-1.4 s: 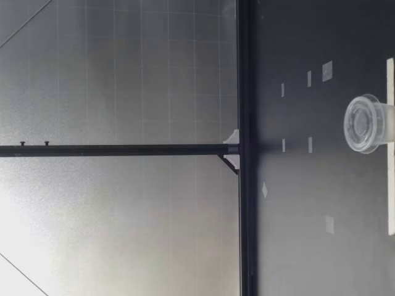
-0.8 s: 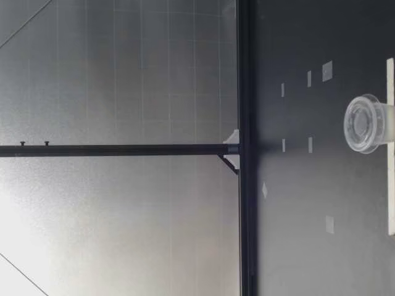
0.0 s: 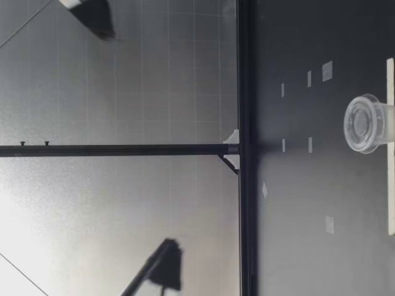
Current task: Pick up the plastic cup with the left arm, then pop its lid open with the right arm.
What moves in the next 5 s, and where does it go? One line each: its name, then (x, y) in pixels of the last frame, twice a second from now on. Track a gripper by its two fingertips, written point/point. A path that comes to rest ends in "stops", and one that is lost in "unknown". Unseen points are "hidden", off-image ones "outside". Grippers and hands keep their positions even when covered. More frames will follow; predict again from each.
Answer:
clear plastic cup with lid: (369, 124) (369, 124) (369, 124) (369, 124) (369, 124) (367, 123) (370, 122) (372, 122) (352, 121) (275, 133) (168, 153)
left gripper: (177, 243)/(169, 239) (279, 214)/(264, 210) (351, 186)/(328, 183) (384, 163)/(355, 162) (393, 145)/(365, 151) (394, 136)/(367, 146) (394, 132)/(367, 140) (394, 131)/(365, 136) (379, 126)/(347, 134) (302, 132)/(278, 140) (191, 146)/(181, 152)
right gripper: (111, 39)/(108, 38) (210, 74)/(207, 73) (272, 90)/(269, 89) (311, 103)/(308, 102) (336, 103)/(333, 102) (357, 102)/(354, 102) (374, 101)/(371, 101) (378, 103)/(375, 102) (360, 102)/(356, 102) (270, 100)/(284, 105) (138, 100)/(185, 114)

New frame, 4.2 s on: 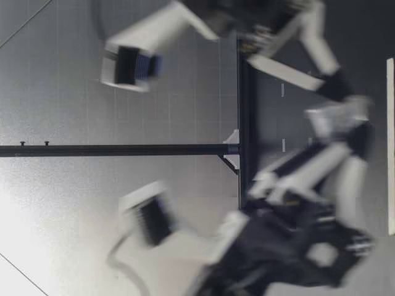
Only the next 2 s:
clear plastic cup with lid: (339, 120) (232, 141) (125, 162) (108, 167) (113, 167)
left gripper: (368, 123)/(336, 133) (257, 137)/(239, 145) (146, 151)/(142, 157) (128, 153)/(126, 158) (133, 152)/(131, 157)
right gripper: (349, 101)/(344, 100) (217, 100)/(245, 109) (86, 99)/(145, 117) (44, 98)/(88, 110) (26, 96)/(42, 98)

